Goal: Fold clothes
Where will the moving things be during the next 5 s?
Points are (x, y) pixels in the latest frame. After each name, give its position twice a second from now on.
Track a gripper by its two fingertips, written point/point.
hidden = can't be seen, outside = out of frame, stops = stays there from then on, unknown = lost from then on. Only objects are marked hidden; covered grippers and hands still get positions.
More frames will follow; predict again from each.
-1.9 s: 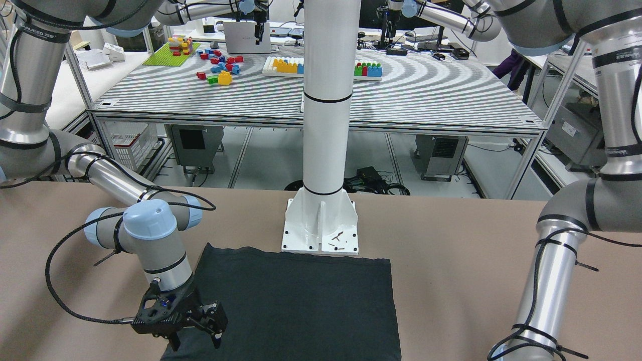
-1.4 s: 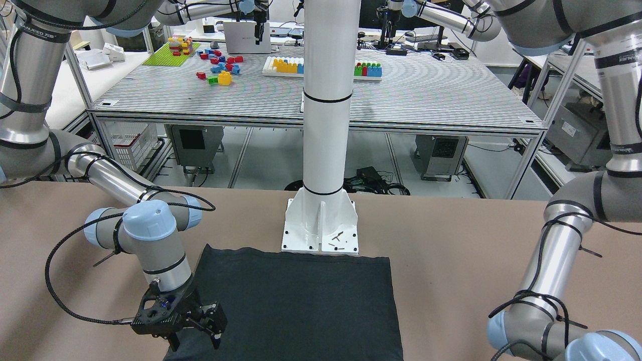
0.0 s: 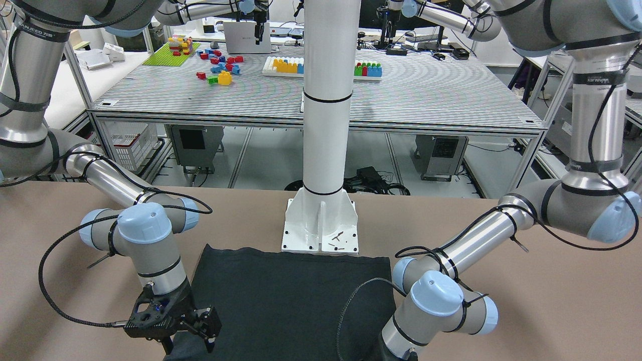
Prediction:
left gripper: (167, 353)/(211, 351) (168, 352)/(211, 350) (168, 352)/(211, 350) (166, 351)/(208, 349) (167, 350)/(209, 349) (168, 349)/(210, 348) (168, 347)/(210, 347) (168, 345)/(208, 346) (168, 343)/(207, 345) (177, 310)/(208, 314) (190, 264)/(209, 268)
right gripper: outside outside outside outside outside outside outside outside (382, 355)/(415, 360) (383, 338)/(415, 345) (384, 313)/(414, 323)

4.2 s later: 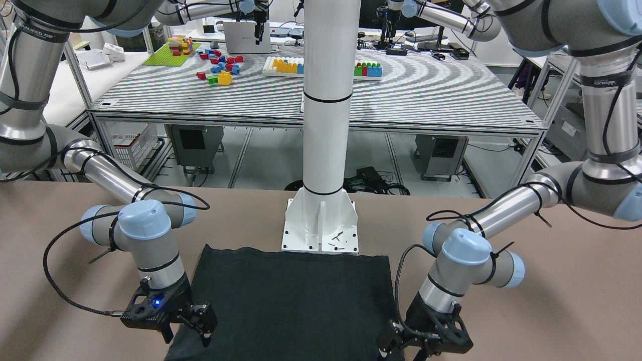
left gripper: (167, 342)/(207, 345) (181, 296)/(208, 300) (193, 254)/(210, 258) (198, 251)/(209, 254) (203, 247)/(209, 249) (209, 242)/(212, 242) (213, 237)/(217, 237) stops
right gripper: (382, 355)/(415, 360) (383, 330)/(414, 338) (384, 308)/(413, 318) (383, 307)/(412, 317) (382, 306)/(410, 315) (380, 297)/(406, 304) (381, 273)/(400, 279) (385, 255)/(395, 260) (386, 256)/(392, 259) (386, 254)/(389, 256) (384, 248)/(388, 250)

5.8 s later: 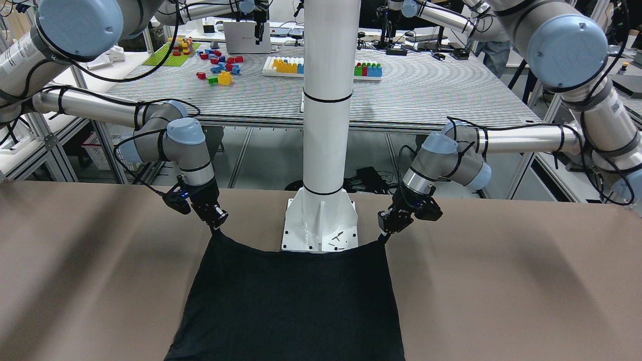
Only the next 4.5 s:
black garment: (291, 304) (288, 322) (285, 340) (283, 356) hidden hidden hidden hidden hidden hidden
right gripper: (382, 239)/(385, 240) (398, 282)/(404, 282) (413, 325)/(422, 325) (426, 360)/(437, 360) outside outside outside outside outside outside

